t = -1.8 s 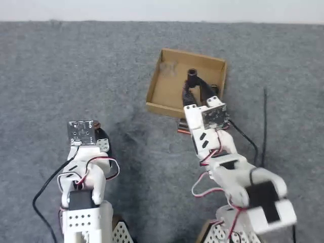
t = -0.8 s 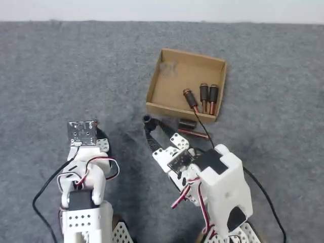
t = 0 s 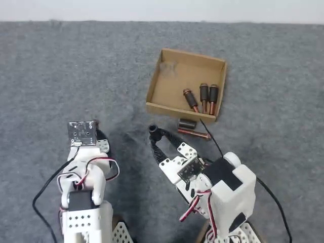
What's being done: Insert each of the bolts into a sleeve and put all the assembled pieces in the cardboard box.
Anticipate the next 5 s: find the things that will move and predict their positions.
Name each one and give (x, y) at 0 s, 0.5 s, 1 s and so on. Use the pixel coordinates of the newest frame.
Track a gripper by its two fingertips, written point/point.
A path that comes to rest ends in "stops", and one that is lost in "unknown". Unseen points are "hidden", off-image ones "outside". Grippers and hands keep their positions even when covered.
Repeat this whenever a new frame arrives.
copper bolt: (98, 132) (94, 128) hidden (98, 138) (98, 137) (97, 136) (96, 135) (95, 134) (94, 134) (90, 117) (100, 95)
left gripper: (92, 129)/(98, 129) (86, 122)/(92, 123) (88, 123)/(94, 123) (92, 128)/(98, 127) (93, 129)/(99, 128) (92, 128)/(99, 127) (91, 127)/(98, 125) (90, 126)/(97, 125) (89, 126)/(96, 124) (85, 109)/(91, 107) (96, 86)/(102, 85)

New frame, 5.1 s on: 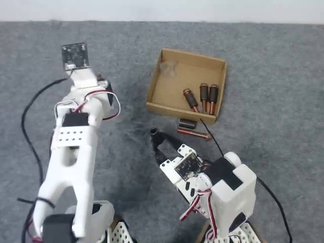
black sleeve: (156, 136) (158, 135) (158, 135) (160, 133) (160, 133) (160, 133) (161, 132) (162, 130) (163, 130) stops
copper bolt: (102, 91) (113, 83) (126, 85) (132, 90) (143, 100) (152, 107) (156, 113) (159, 117) (161, 122) (162, 125) (163, 125)
left gripper: (98, 82)/(104, 80) (107, 75)/(113, 73) (120, 78)/(127, 76) (126, 83)/(133, 81) (138, 94)/(146, 93) (147, 101)/(155, 101) (151, 107)/(158, 107) (154, 112)/(162, 112) (156, 116)/(164, 117) (154, 117)/(165, 118) (150, 114)/(166, 118)
right gripper: (153, 141)/(162, 134) (154, 140)/(164, 133) (154, 139)/(164, 133) (156, 138)/(166, 132) (156, 137)/(166, 131) (156, 137)/(166, 131) (157, 137)/(167, 130) (158, 135)/(168, 128) (159, 134)/(169, 127) stops

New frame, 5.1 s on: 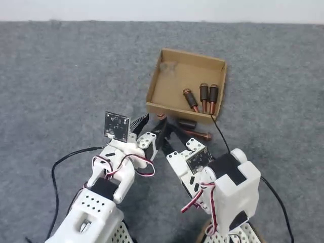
black sleeve: (165, 129) (166, 128) (167, 127) (168, 127) (168, 127) (168, 127) (171, 125) (176, 122) (180, 120) (189, 92) (184, 74)
copper bolt: (163, 125) (165, 126) (167, 128) (167, 129) (168, 129) (168, 129) (171, 127) (176, 124) (180, 122) (189, 94) (185, 76)
left gripper: (149, 114)/(167, 117) (152, 115)/(169, 119) (156, 117)/(173, 121) (160, 118)/(176, 121) (151, 113)/(168, 116) (118, 110)/(136, 109) (95, 116)/(113, 114) (88, 126)/(102, 124) (81, 136)/(91, 135) (79, 138)/(89, 137) (79, 138)/(89, 137)
right gripper: (160, 133)/(171, 127) (162, 132)/(172, 126) (163, 131)/(173, 125) (163, 130)/(174, 125) (163, 130)/(174, 124) (164, 129)/(174, 123) (167, 126)/(177, 121) (171, 124)/(181, 118) (175, 121)/(186, 115) (183, 92)/(196, 88) (178, 73)/(189, 68)

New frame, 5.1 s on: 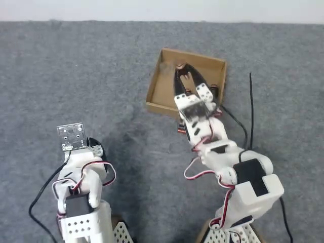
black sleeve: (182, 71) (181, 74) (183, 89) (174, 91) (176, 91) (185, 91) stops
copper bolt: (183, 73) (182, 77) (184, 93) (175, 94) (177, 95) (185, 95) stops
right gripper: (176, 70)/(187, 65) (175, 72)/(186, 68) (177, 90)/(188, 88) (170, 91)/(180, 89) (172, 92)/(183, 89) (180, 92)/(193, 89) (190, 112)/(203, 108) (198, 147)/(211, 140) (201, 158)/(213, 150) (199, 155)/(210, 145) (192, 145)/(201, 133)

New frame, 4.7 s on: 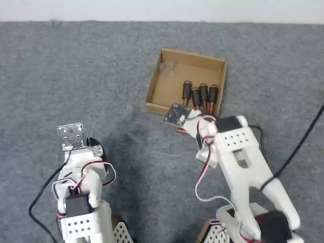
black sleeve: (187, 91) (187, 91) hidden hidden hidden hidden (187, 87) (187, 87) (188, 85) (188, 83) hidden
copper bolt: (186, 95) (186, 95) hidden hidden hidden hidden (187, 91) (187, 91) (187, 90) (187, 88) hidden
cardboard box: (187, 85) (187, 85) (187, 85) (187, 85) (187, 85) (187, 83) (187, 82) (187, 82) (187, 80) stops
assembled bolt and sleeve: (213, 99) (213, 99) (213, 99) (213, 99) hidden hidden (213, 96) (213, 96) (213, 94) (213, 92) hidden
right gripper: (198, 151)/(208, 141) (188, 140)/(196, 129) (183, 136)/(190, 123) (180, 132)/(185, 117) (186, 129)/(189, 115) (186, 128)/(190, 114) (184, 131)/(188, 116) (183, 134)/(188, 118) (185, 133)/(189, 117) (186, 129)/(190, 115) (187, 128)/(191, 115)

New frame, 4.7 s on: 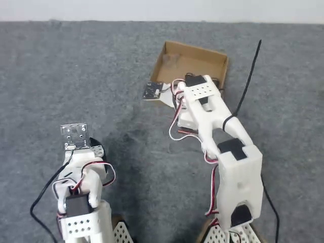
black sleeve: hidden hidden (189, 124) (209, 125) (230, 134) (240, 143) hidden hidden hidden hidden hidden
copper bolt: (195, 135) (194, 137) (193, 140) stops
left gripper: (81, 138)/(91, 137) (81, 138)/(91, 137) (81, 138)/(91, 137) (81, 138)/(91, 137) (81, 138)/(91, 137) (83, 136)/(93, 135) (90, 129)/(99, 128) (106, 103)/(116, 103) (139, 80)/(149, 82) (146, 88)/(156, 90) (137, 92)/(148, 94)
right gripper: (186, 128)/(190, 114) (187, 128)/(191, 116) (187, 128)/(191, 118) (206, 129)/(213, 121) (227, 137)/(237, 132) (239, 146)/(250, 144) (247, 150)/(257, 149) stops

